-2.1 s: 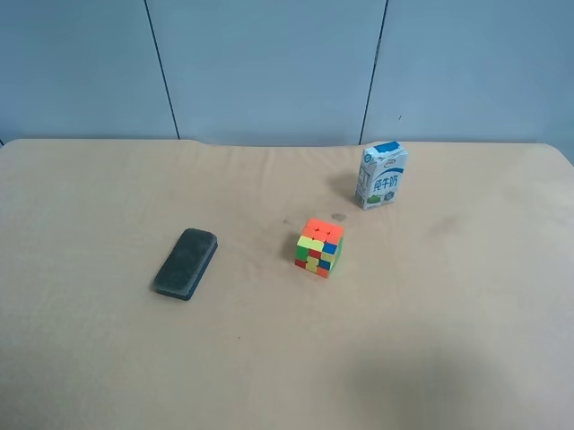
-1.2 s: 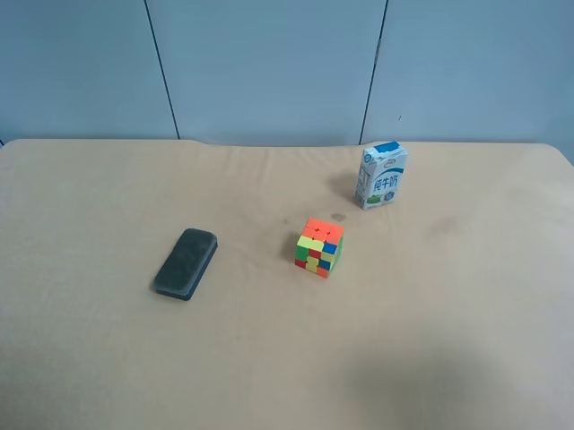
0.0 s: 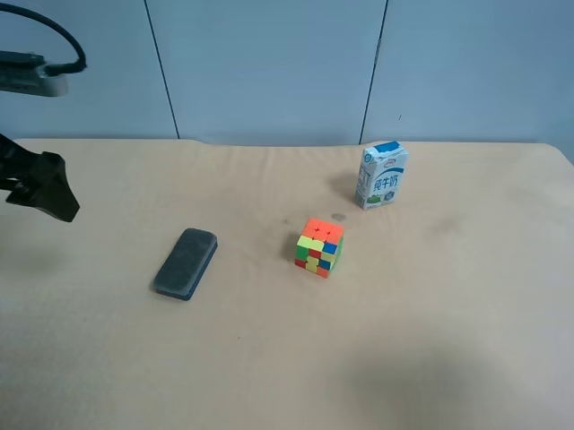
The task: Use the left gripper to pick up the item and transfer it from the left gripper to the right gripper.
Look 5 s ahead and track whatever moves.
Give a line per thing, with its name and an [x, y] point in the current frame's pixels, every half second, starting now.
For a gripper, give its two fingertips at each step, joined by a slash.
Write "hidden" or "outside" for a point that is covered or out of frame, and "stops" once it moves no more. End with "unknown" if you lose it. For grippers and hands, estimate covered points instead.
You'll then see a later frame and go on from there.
dark grey and blue board eraser: [186, 263] [186, 263] [186, 263] [186, 263] [186, 263] [187, 263] [188, 262] [183, 252] [166, 226] [127, 231] [133, 259]
left gripper: [0, 211]/[72, 219] [51, 228]/[123, 238] [101, 245]/[175, 256] [119, 260]/[191, 272] [137, 274]/[207, 288] [147, 278]/[208, 291] [154, 279]/[204, 290] [151, 271]/[193, 282] [130, 248]/[171, 261] [82, 247]/[117, 273] [88, 260]/[113, 307]

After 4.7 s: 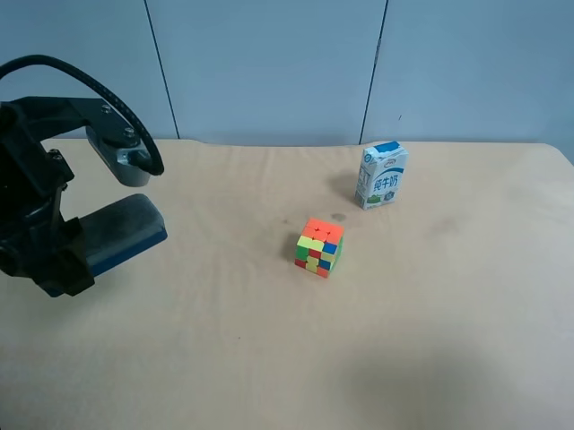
dark grey and blue board eraser: [102, 243] [156, 270] [167, 263] [179, 256] [188, 250] [185, 246] [192, 241] [198, 236] [204, 231] [204, 231] [216, 229]
left gripper: [52, 253]/[84, 288] [114, 265]/[133, 320] [127, 254]/[144, 312] [139, 244]/[155, 303] [148, 235]/[163, 296] [145, 231]/[160, 292] [151, 226]/[167, 287] [158, 222]/[174, 283] [164, 218]/[180, 279] [165, 218]/[181, 279] [176, 217]/[193, 279]
right gripper: outside outside outside outside outside outside outside [333, 167]/[350, 216] [285, 186]/[308, 232] [254, 202]/[282, 247] [235, 229]/[266, 272]

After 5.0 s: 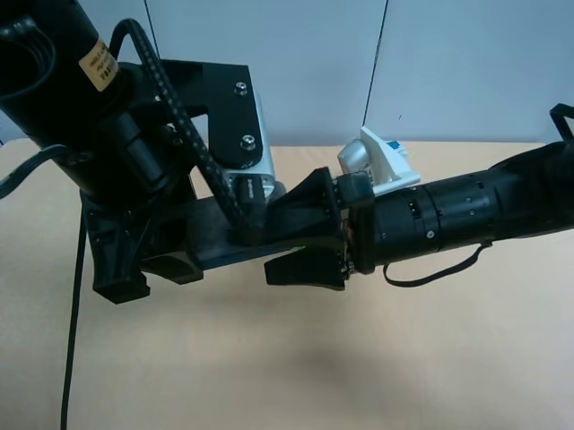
dark grey and blue board eraser: [216, 229] [221, 235] [221, 230] [224, 228] [225, 228] [225, 228] [227, 228] [229, 227] [231, 227] [262, 193] [342, 165]
left gripper: [176, 217]/[193, 279] [178, 222]/[195, 286] [176, 218]/[194, 280] [162, 170]/[176, 264] [99, 63]/[138, 176] outside outside outside outside outside outside
right gripper: [235, 229]/[266, 272] [195, 211]/[231, 251] [202, 226]/[218, 242] [203, 226]/[219, 242] [204, 226]/[220, 242] [204, 226]/[220, 242] [205, 226]/[221, 242] [207, 226]/[222, 242] [210, 226]/[225, 241] [238, 194]/[250, 209] [318, 165]/[327, 180]

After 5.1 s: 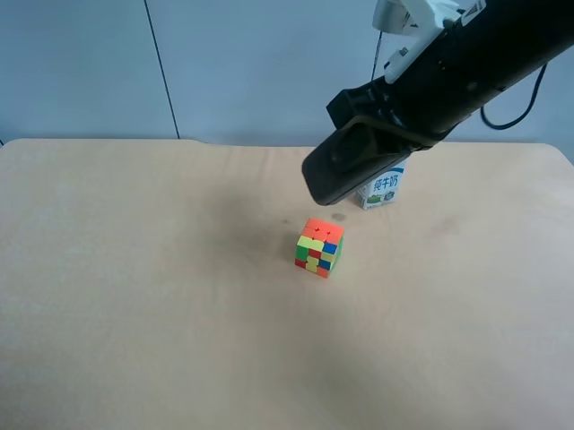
dark grey and blue board eraser: [356, 161] [424, 174] [448, 208] [426, 237] [425, 250] [429, 257] [433, 265] stops
right gripper: [333, 161]/[341, 176] [403, 179]/[410, 190] [430, 214]/[437, 221] [413, 241]/[422, 247] [414, 248]/[428, 250] [422, 235]/[446, 225] [430, 222]/[464, 201] [480, 160]/[519, 145] outside outside outside

